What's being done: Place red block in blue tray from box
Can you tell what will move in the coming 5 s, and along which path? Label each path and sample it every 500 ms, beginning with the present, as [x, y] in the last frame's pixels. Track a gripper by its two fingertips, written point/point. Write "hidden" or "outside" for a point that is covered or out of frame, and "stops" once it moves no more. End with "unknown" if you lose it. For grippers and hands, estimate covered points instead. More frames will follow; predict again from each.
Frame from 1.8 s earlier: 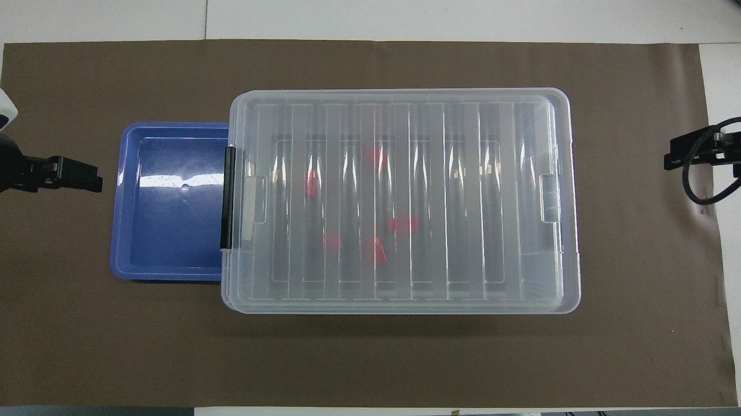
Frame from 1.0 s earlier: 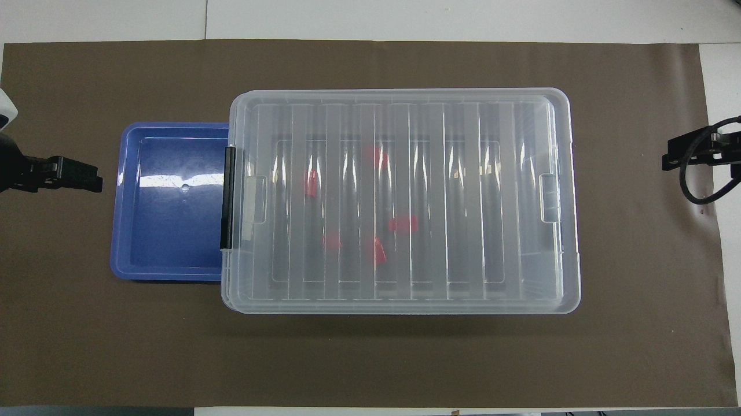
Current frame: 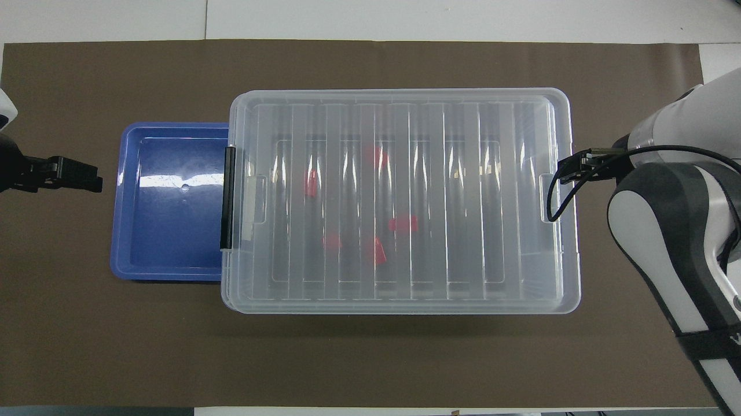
clear plastic box lid: [402, 201] [402, 201] [403, 201] [427, 201] [445, 201] [478, 201] [496, 202] [518, 202] [525, 203] stops
robot's left gripper: [91, 182]/[30, 183] [91, 182]/[30, 183] [91, 182]/[30, 183] [91, 182]/[30, 183] [93, 182]/[32, 183] [95, 182]/[33, 183] [155, 183]/[96, 178] [258, 199]/[202, 191] [315, 195]/[268, 190] [327, 192]/[284, 188] [329, 190]/[289, 186]
robot's right gripper: [617, 180]/[566, 177] [604, 187]/[554, 185] [610, 190]/[561, 187] [631, 185]/[582, 185] [658, 182]/[609, 184] [683, 182]/[635, 186] [707, 183]/[658, 189] [727, 185]/[679, 193] [725, 182]/[676, 191] outside/[687, 174] [735, 174]/[675, 177]

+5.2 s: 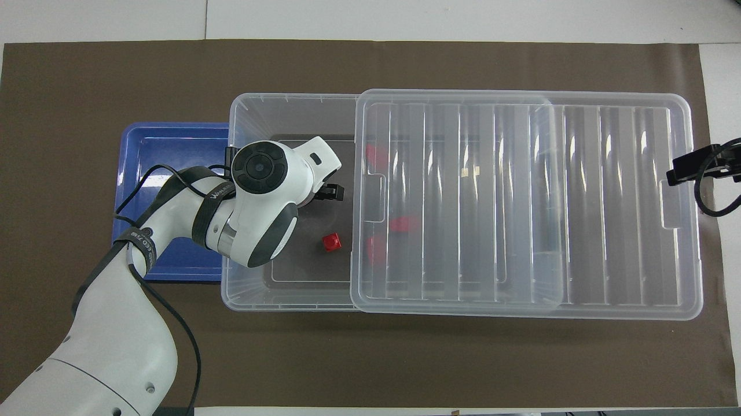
clear plastic box lid: [526, 203] [526, 203] [526, 203] [526, 203] [526, 203] [526, 203] [526, 203] [525, 203] [505, 202] [464, 200] [449, 200]
red block: hidden hidden hidden hidden [192, 169] [153, 171] [172, 183] [176, 190] stops
robot's left gripper: [328, 190]/[291, 186] [313, 186]/[299, 185] [299, 188]/[283, 186] [273, 191]/[255, 190] [194, 179]/[175, 180] [161, 182]/[144, 183] [179, 192]/[164, 192] [185, 195]/[169, 195] [190, 187]/[147, 187] [157, 179]/[106, 179] [125, 172]/[65, 174]
robot's right gripper: [737, 173]/[676, 177] [736, 170]/[675, 174] [738, 171]/[677, 174] [738, 170]/[707, 171] [740, 176]/[740, 176] [716, 185]/[715, 185] [702, 188]/[702, 188] [690, 188]/[689, 188] [660, 183]/[660, 183] [632, 180]/[631, 180] [615, 180]/[615, 180]

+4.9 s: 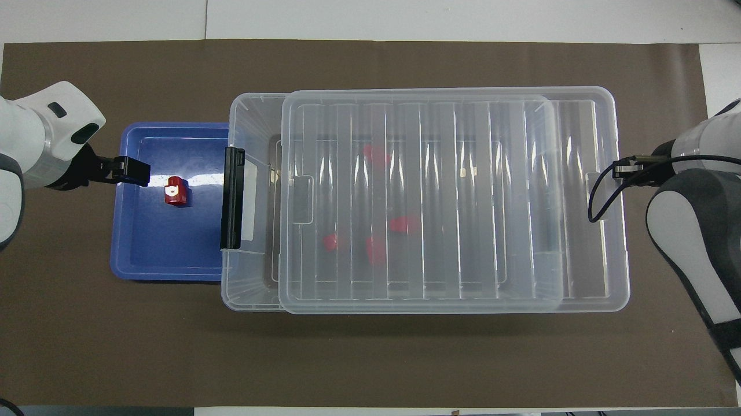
clear plastic box lid: [453, 200] [440, 200] [429, 201] [414, 201] [402, 201] stops
robot's left gripper: [133, 175]/[75, 176] [103, 173]/[42, 177] [62, 175]/outside [68, 186]/[3, 189] [68, 201]/[3, 204] stops
robot's right gripper: [620, 180]/[620, 180] [600, 180]/[600, 180] [593, 180]/[593, 180] [582, 181]/[581, 181] [578, 182]/[577, 182] [576, 182]/[575, 182] [575, 182]/[575, 182] [588, 183]/[587, 183] [674, 190]/[665, 188] [721, 193]/[662, 187] [718, 192]/[654, 186]

